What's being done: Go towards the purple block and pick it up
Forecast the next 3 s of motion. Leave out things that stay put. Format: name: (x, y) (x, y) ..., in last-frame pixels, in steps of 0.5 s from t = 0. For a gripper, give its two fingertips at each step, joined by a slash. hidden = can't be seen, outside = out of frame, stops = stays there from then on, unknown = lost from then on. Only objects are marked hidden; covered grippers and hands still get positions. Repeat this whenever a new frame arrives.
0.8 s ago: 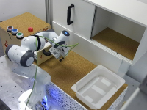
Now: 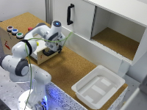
gripper: (59, 44)/(52, 40) (50, 33)/(41, 31) (47, 31)/(39, 32) (48, 31)/(41, 33) (49, 34)/(42, 36) (49, 35)/(43, 38) (48, 36)/(45, 37)

